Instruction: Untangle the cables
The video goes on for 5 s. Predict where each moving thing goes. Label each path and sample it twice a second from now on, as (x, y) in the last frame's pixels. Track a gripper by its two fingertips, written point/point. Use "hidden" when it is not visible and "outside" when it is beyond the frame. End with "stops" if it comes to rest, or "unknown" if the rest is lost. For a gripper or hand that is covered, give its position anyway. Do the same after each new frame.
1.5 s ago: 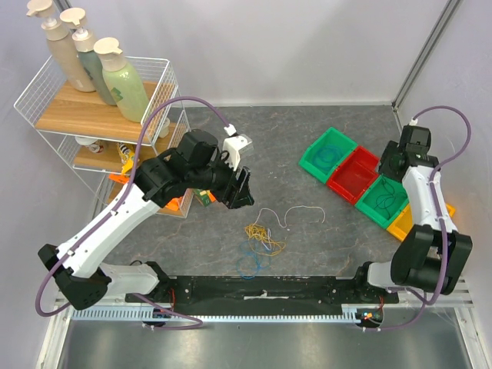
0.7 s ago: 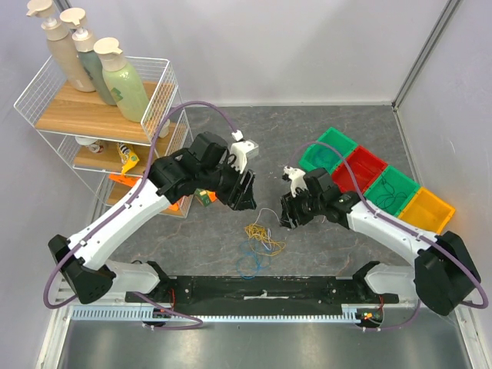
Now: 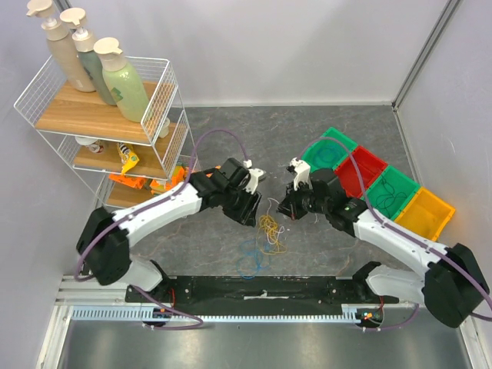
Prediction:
white cable: (288, 218) (326, 170) (363, 122) (390, 91) (370, 137) (358, 160) (360, 165) (361, 167) (356, 157) (350, 153) (356, 164)
yellow cable: (271, 234) (267, 235) (263, 237) (260, 235) (261, 218) (262, 202) (262, 195) stops
blue cable: (252, 259) (251, 259) (249, 258) (249, 257) (250, 253) (252, 250) stops
robot's left gripper: (244, 219)/(254, 224) (256, 223)/(265, 227) (253, 231)/(253, 231) (244, 232)/(244, 232) (248, 218)/(248, 218) (256, 190)/(256, 190) (255, 186)/(255, 186) (254, 185)/(254, 185) (254, 185)/(254, 185) (253, 184)/(253, 184) (250, 183)/(250, 183)
robot's right gripper: (276, 210)/(276, 210) (281, 215)/(281, 215) (296, 188)/(296, 188) (380, 80)/(380, 80) (354, 108)/(354, 108) (373, 127)/(373, 127) (370, 133)/(370, 133) (370, 142)/(370, 142) (360, 132)/(360, 132) (359, 131)/(359, 131) (377, 151)/(377, 151)

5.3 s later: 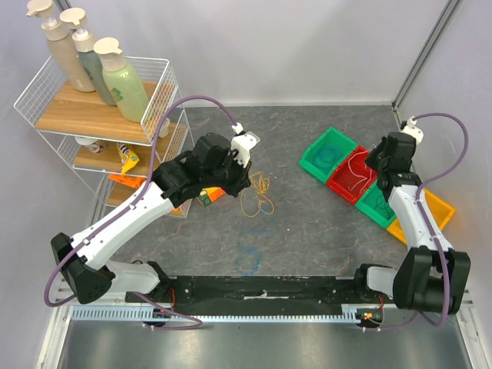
yellow cable: (258, 193) (259, 195) (261, 197) (263, 200) (261, 198) (254, 185) (251, 165) (262, 167) (274, 170) (273, 173) (255, 180)
blue cable: (253, 246) (254, 246) (254, 246) (253, 247) (252, 244) (253, 227) (259, 218) (256, 223) (253, 227) stops
robot's left gripper: (249, 183)/(249, 183) (251, 185)/(251, 185) (254, 189)/(254, 189) (257, 191)/(257, 191) (255, 189)/(255, 189) (241, 154)/(241, 154) (223, 125)/(223, 125) (210, 99)/(210, 99) (252, 155)/(252, 155) (249, 166)/(249, 166) (241, 163)/(241, 163)
robot's right gripper: (372, 155)/(372, 155) (360, 164)/(360, 164) (358, 164)/(367, 169) (274, 186)/(284, 179) (261, 205)/(262, 203) (276, 211)/(276, 211) (284, 222)/(284, 222) (293, 221)/(293, 221) (310, 173)/(310, 173) (379, 166)/(379, 166) (423, 181)/(423, 181)

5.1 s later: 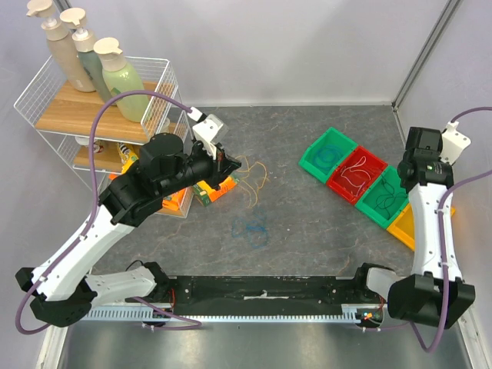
yellow cable: (251, 179) (256, 181) (261, 184) (264, 186) (264, 188) (263, 185) (260, 172) (256, 147) (253, 127) (251, 131) (246, 130)
robot's left gripper: (240, 163)/(240, 163) (250, 170)/(250, 170) (256, 168)/(256, 168) (261, 171)/(261, 171) (262, 173)/(262, 173) (259, 167)/(259, 167) (253, 151)/(253, 151) (250, 133)/(250, 133) (230, 104)/(230, 104) stops
robot's right gripper: (427, 182)/(427, 182) (439, 224)/(439, 224) (416, 206)/(434, 217) (304, 170)/(320, 169) (283, 173)/(291, 163) (268, 182)/(270, 178) (274, 189)/(274, 189) (278, 188)/(278, 188) (280, 188)/(288, 185) (265, 162)/(279, 149) (245, 154)/(257, 146)

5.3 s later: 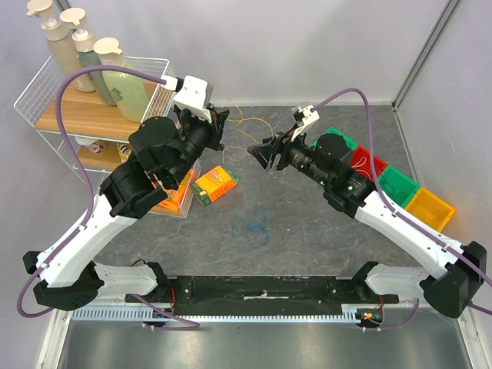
yellow cable: (246, 129) (258, 130) (283, 134) hidden hidden hidden hidden hidden hidden hidden (401, 221)
robot's left gripper: (227, 109)/(227, 109) (227, 111)/(227, 111) (217, 115)/(239, 123) (223, 122)/(243, 132) (217, 128)/(236, 139) (218, 126)/(237, 137) (221, 126)/(239, 138) stops
robot's right gripper: (249, 148)/(262, 141) (251, 143)/(254, 142) (291, 143)/(291, 143) (395, 182)/(395, 182) (441, 220)/(441, 220) (431, 227)/(431, 227) (426, 218)/(426, 218) (418, 207)/(438, 218) (412, 198)/(432, 209) (419, 199)/(430, 205) (421, 208)/(425, 211)

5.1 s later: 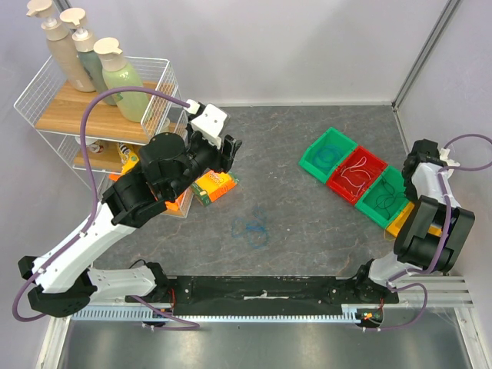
yellow cable: (401, 221) (403, 224) (400, 224) (399, 224) (400, 220) (401, 216) (404, 215) (404, 212) stops
robot's right gripper: (423, 209)/(423, 209) (434, 195)/(434, 195) (408, 210)/(423, 225) (398, 238)/(408, 249) (395, 241)/(400, 248) (405, 234)/(405, 234) (419, 220)/(419, 220) (417, 209)/(425, 215) (391, 186)/(404, 196) (388, 194)/(400, 205) (399, 201)/(405, 206)

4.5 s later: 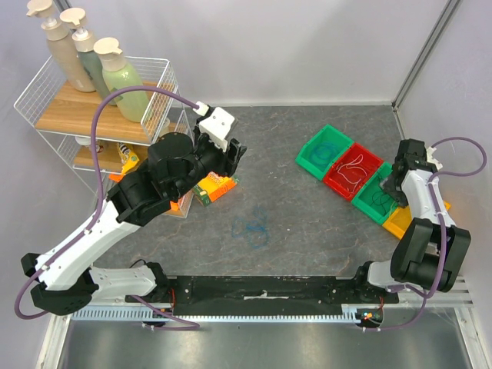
yellow cable: (406, 211) (406, 211) (412, 214) stops
blue cable: (251, 230) (251, 230) (251, 230) (251, 230) (251, 230) (251, 230) (251, 230) (254, 216) (260, 182) (262, 154) (264, 136)
robot's right gripper: (388, 194)/(399, 204) (399, 200)/(405, 206) (410, 206)/(410, 206) (413, 217)/(413, 217) (417, 195)/(426, 204) (307, 163)/(320, 162) (256, 207)/(263, 204) (260, 212)/(260, 212) (265, 161)/(265, 161) (264, 120)/(264, 120) (268, 91)/(268, 91)

